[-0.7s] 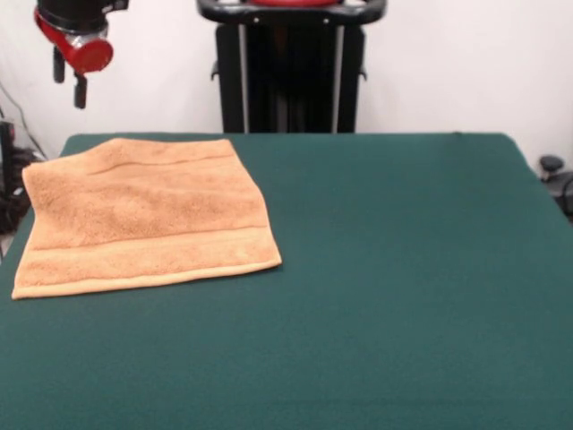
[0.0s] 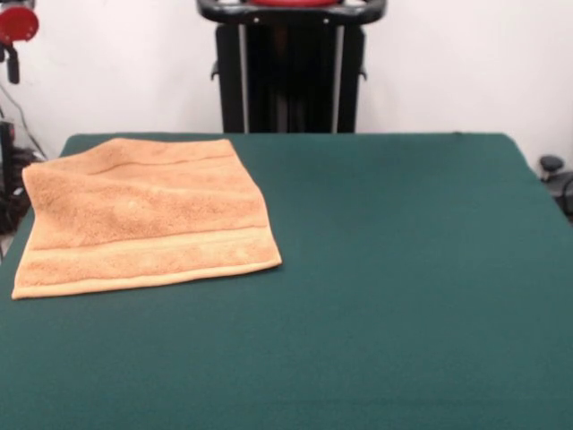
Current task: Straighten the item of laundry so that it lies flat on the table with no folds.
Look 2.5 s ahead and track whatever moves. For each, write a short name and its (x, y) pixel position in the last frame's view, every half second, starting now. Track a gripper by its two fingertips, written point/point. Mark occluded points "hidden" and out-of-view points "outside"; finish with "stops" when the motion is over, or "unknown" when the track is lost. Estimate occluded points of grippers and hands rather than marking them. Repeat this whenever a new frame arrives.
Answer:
gripper: (13, 82)/(2, 66) (19, 89)/(5, 73) (41, 103)/(24, 88) (62, 114)/(43, 99) (123, 145)/(102, 131) (170, 191)/(149, 177)

